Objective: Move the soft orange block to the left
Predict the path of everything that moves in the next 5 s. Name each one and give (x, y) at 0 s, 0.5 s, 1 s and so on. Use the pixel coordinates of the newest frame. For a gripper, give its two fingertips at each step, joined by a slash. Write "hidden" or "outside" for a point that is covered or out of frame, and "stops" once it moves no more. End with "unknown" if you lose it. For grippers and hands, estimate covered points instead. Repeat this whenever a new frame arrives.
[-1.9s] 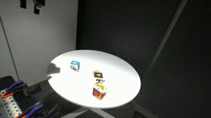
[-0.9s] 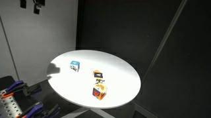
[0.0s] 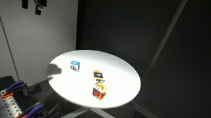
gripper: (37, 15)/(25, 9) (41, 16)/(29, 9) (54, 17)/(41, 9) (71, 22)/(60, 15) (82, 32)/(72, 25) (91, 44)/(80, 37) (94, 48)/(84, 42) (94, 48)/(84, 42) (94, 48)/(84, 42) (99, 50)/(90, 44) (109, 55)/(100, 49)

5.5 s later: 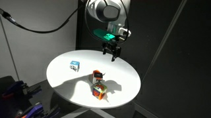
gripper: (112, 61)/(104, 55) (113, 67)/(106, 60) (112, 75)/(105, 67) (111, 76)/(104, 69) (111, 76)/(104, 69) (110, 80)/(103, 73) (110, 86)/(102, 78) (107, 88)/(99, 81) (106, 90)/(97, 83) (105, 92)/(97, 85) (105, 92)/(97, 85)

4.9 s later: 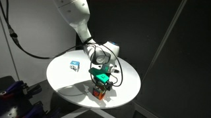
soft orange multicoloured block: (99, 92) (100, 92) (101, 93) (102, 93) (102, 93) (101, 90) (97, 87) (91, 84) (84, 80) (77, 77) (75, 77)
gripper: (105, 93)/(97, 85) (104, 92)/(98, 87) (103, 91)/(100, 88) (102, 91)/(102, 90) (103, 88)/(103, 88) (102, 86)/(101, 86) (98, 83)/(97, 83) (92, 79)/(92, 79) (84, 76)/(84, 76) (78, 74)/(78, 74) (74, 73)/(74, 73)

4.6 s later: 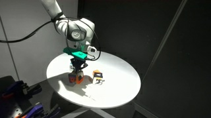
soft orange multicoloured block: (76, 77) (74, 77) (74, 77) (74, 76) (73, 74) (73, 72) (73, 71) (74, 71) (76, 72) (75, 73) (74, 74)
gripper: (77, 73)/(76, 73) (74, 73)/(74, 73) (74, 73)/(74, 73) (74, 72)/(74, 72) (75, 68)/(75, 68) (74, 65)/(74, 65) (73, 67)/(73, 67) (75, 67)/(75, 67) (77, 68)/(77, 68) (77, 68)/(76, 68) (76, 70)/(75, 70)

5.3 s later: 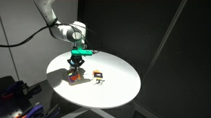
soft orange multicoloured block: (74, 75) (73, 77) (72, 79) stops
gripper: (75, 71)/(75, 71) (75, 72)/(75, 72) (77, 72)/(74, 72) (81, 71)/(71, 71) (82, 69)/(70, 67) (82, 69)/(72, 65) (81, 71)/(73, 65) (79, 66)/(73, 60) (77, 60)/(71, 54) (75, 55)/(68, 49) (72, 50)/(65, 45)

